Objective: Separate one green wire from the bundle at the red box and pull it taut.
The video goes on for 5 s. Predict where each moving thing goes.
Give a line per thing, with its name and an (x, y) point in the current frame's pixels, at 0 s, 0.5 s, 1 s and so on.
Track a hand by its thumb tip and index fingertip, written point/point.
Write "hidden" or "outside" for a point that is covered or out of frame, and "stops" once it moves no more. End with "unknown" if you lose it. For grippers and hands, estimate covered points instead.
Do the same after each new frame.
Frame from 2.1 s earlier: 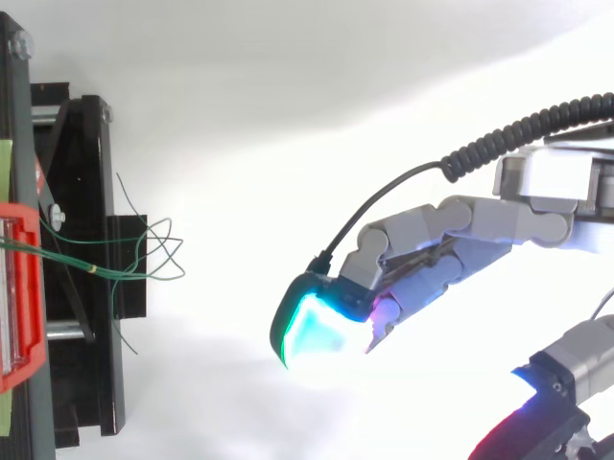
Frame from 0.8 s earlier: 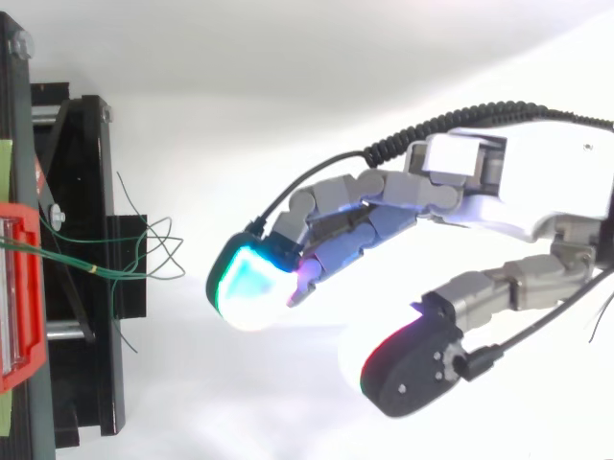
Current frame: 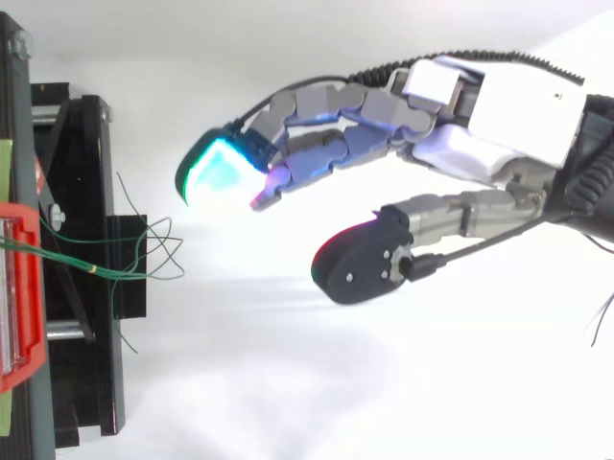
green wire bundle: (107, 261) (107, 261) (107, 261) (107, 261) (98, 282) (94, 334) (100, 332) (94, 311) (90, 313) (95, 320) (97, 323)
robot hand with glowing fingertips: (305, 264)/(203, 211) (279, 195)/(190, 149) (242, 185)/(163, 124) (171, 230)/(108, 167) (168, 322)/(106, 259) (140, 410)/(73, 335) (140, 395)/(75, 328) (139, 346)/(85, 294) (116, 369)/(65, 314) (110, 388)/(71, 337) (108, 394)/(74, 344)

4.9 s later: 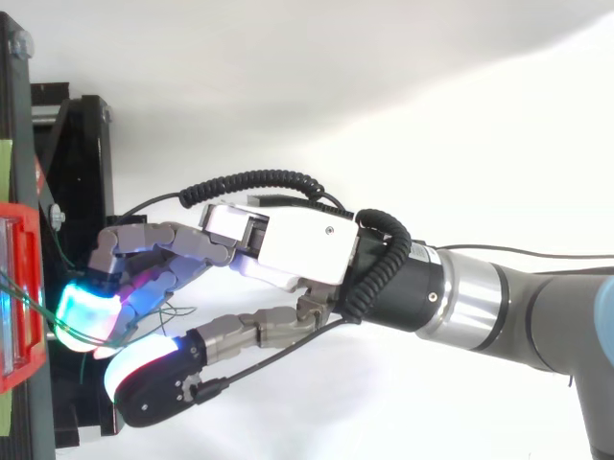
green wire bundle: (96, 322) (103, 328) (106, 336) (109, 338) (114, 334) (113, 331) (111, 334) (107, 343) (105, 343) (107, 340) (115, 333)
robot hand with glowing fingertips: (110, 390)/(75, 341) (101, 410)/(73, 355) (92, 419)/(76, 365) (94, 414)/(88, 366) (113, 391)/(115, 352) (120, 376)/(125, 341) (105, 393)/(113, 349) (125, 402)/(105, 356) (110, 398)/(86, 352) (100, 397)/(79, 352) (109, 396)/(99, 352)

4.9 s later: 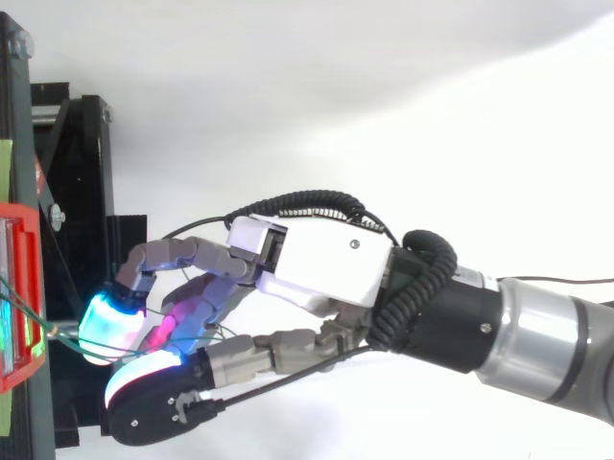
green wire bundle: (113, 335) (124, 325) (133, 315) (128, 314) (130, 315) (131, 318) (139, 311) (134, 307) (133, 306) (127, 302) (121, 305)
robot hand with glowing fingertips: (107, 398)/(97, 355) (116, 391)/(109, 343) (127, 377)/(128, 330) (123, 369)/(130, 329) (106, 370)/(123, 334) (103, 376)/(123, 343) (121, 358)/(146, 330) (122, 343)/(147, 326) (106, 348)/(134, 327) (75, 347)/(104, 325) (52, 358)/(84, 333)

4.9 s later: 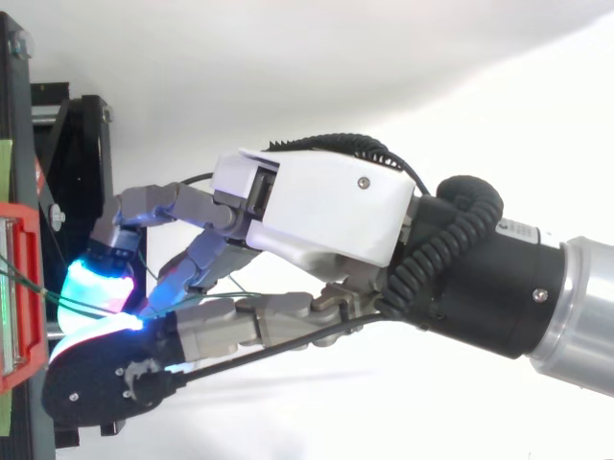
green wire bundle: (123, 303) (115, 315) (119, 310) (117, 309) (114, 310) (115, 321) (115, 305) (125, 306) (129, 310) stops
robot hand with glowing fingertips: (52, 356)/(81, 330) (52, 362)/(100, 345) (67, 352)/(109, 333) (50, 355)/(97, 334) (40, 354)/(88, 337) (49, 352)/(91, 346) (61, 314)/(104, 329) (72, 332)/(104, 327) (76, 353)/(101, 329) (78, 356)/(99, 332) (84, 379)/(99, 333)

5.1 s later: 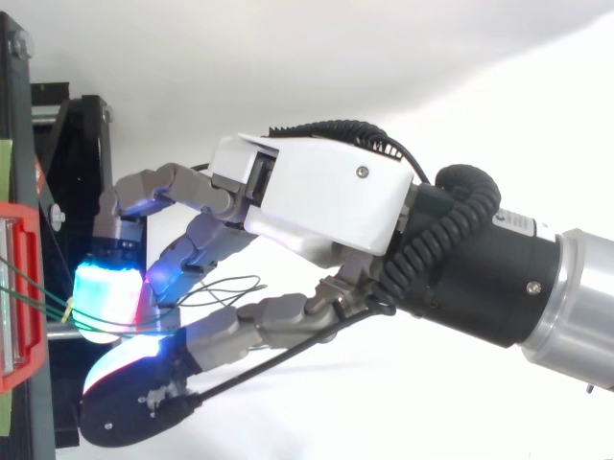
green wire bundle: (129, 312) (125, 311) (126, 312) (127, 312) (129, 309) (129, 309) (133, 303) (140, 303) (140, 306) (132, 309) (132, 305)
robot hand with glowing fingertips: (85, 385)/(99, 333) (61, 348)/(99, 333) (63, 351)/(98, 331) (65, 355)/(98, 330) (80, 353)/(98, 330) (82, 380)/(94, 330) (64, 342)/(98, 317) (66, 313)/(103, 313) (60, 340)/(104, 313) (68, 309)/(106, 313) (70, 305)/(108, 311)

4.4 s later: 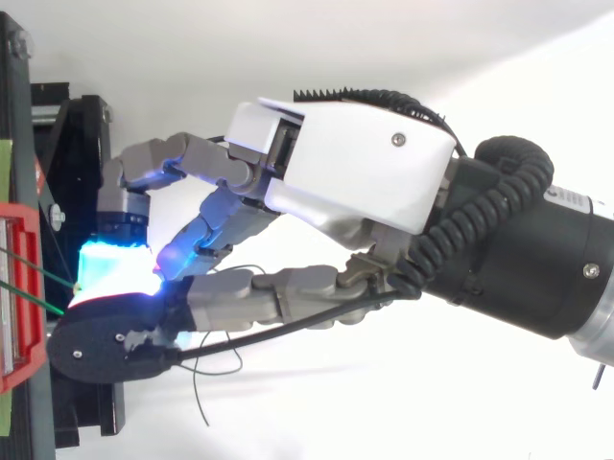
green wire bundle: (132, 310) (132, 305) (132, 301) (131, 297) (142, 294) (155, 285) (157, 286) stops
robot hand with glowing fingertips: (68, 310)/(106, 313) (69, 306)/(108, 311) (71, 302)/(110, 310) (72, 298)/(112, 308) (86, 322)/(122, 321) (151, 304)/(180, 303) (176, 307)/(195, 305) (188, 318)/(197, 314) (200, 328)/(198, 322) (201, 338)/(201, 325) (201, 340)/(201, 326)

